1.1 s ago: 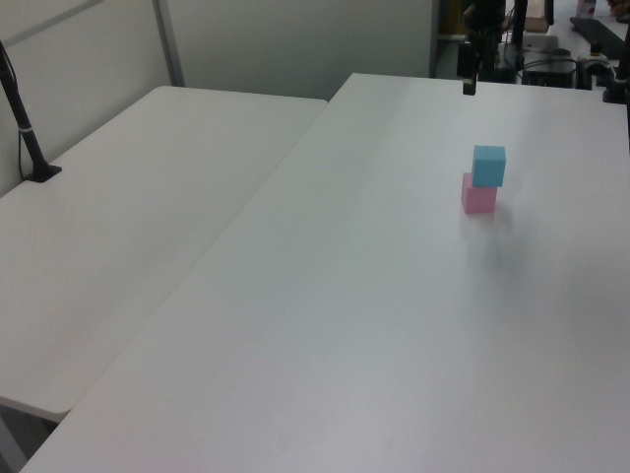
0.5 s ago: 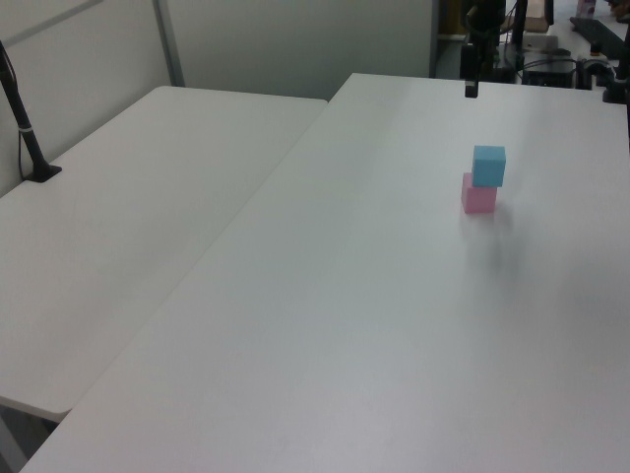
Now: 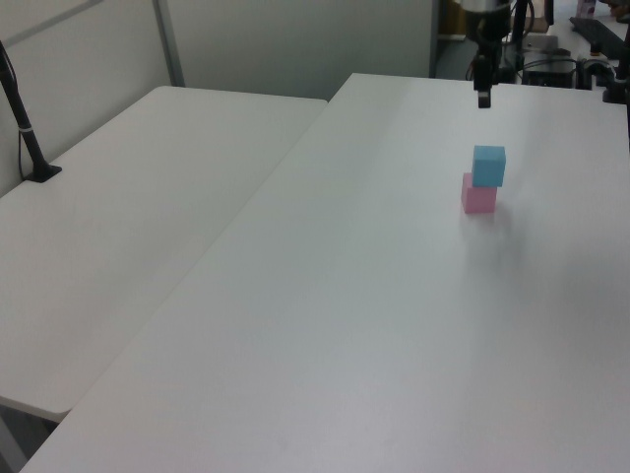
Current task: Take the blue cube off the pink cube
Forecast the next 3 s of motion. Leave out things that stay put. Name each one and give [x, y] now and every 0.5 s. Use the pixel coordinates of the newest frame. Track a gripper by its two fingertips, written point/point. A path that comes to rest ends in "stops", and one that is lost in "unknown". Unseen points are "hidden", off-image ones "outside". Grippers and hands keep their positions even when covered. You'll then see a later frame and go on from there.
blue cube: [488, 167] [488, 167] [489, 168] [480, 155] [423, 135] [383, 196] [378, 202]
gripper: [494, 88]/[486, 109] [498, 128]/[497, 152] [494, 153]/[495, 174] [487, 149]/[487, 164] [426, 124]/[422, 135] [389, 194]/[385, 207] [385, 179]/[378, 200]

